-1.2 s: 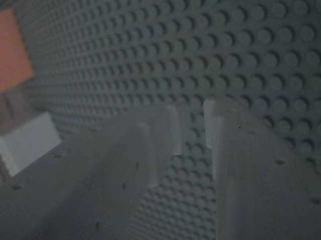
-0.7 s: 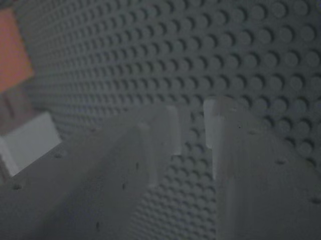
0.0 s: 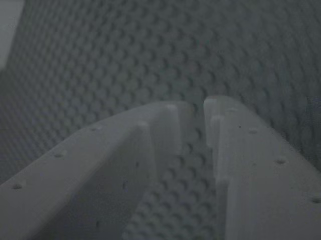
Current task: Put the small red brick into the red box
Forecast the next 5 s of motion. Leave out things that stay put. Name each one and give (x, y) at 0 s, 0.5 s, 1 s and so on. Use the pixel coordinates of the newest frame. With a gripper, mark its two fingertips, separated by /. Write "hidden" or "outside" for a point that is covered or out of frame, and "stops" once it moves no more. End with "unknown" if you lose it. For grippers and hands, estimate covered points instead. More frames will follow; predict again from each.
small red brick: hidden hidden hidden (110, 99) (127, 102) (154, 106) (181, 110) (179, 109) (178, 109) hidden hidden
white robot gripper: (188, 118)/(207, 116) (134, 119)/(207, 116) (80, 120)/(207, 116) (54, 120)/(207, 116) (77, 119)/(207, 116) (115, 118)/(207, 116) (152, 118)/(207, 116) (150, 118)/(207, 116) (155, 118)/(207, 116) (171, 118)/(207, 116) (188, 118)/(207, 116)

